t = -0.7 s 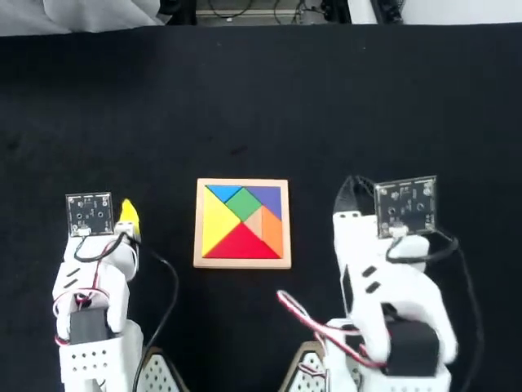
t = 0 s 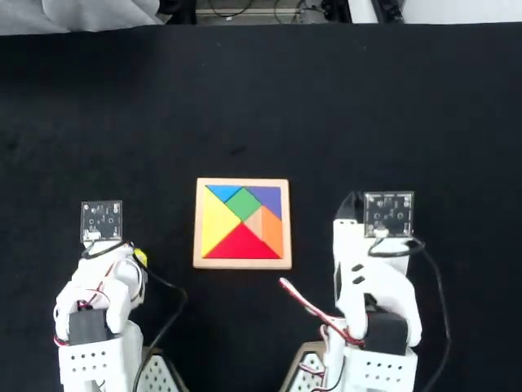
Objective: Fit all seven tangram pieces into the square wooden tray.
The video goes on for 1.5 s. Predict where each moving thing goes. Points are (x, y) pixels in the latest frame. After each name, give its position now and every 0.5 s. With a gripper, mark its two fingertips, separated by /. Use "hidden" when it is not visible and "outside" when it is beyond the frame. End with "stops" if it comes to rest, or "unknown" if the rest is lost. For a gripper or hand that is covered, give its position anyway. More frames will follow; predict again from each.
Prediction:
left gripper: (132, 252)/(126, 252) (133, 266)/(127, 266) stops
right gripper: (359, 192)/(352, 192) (343, 232)/(337, 231) (333, 261)/(327, 261) (333, 261)/(327, 261)

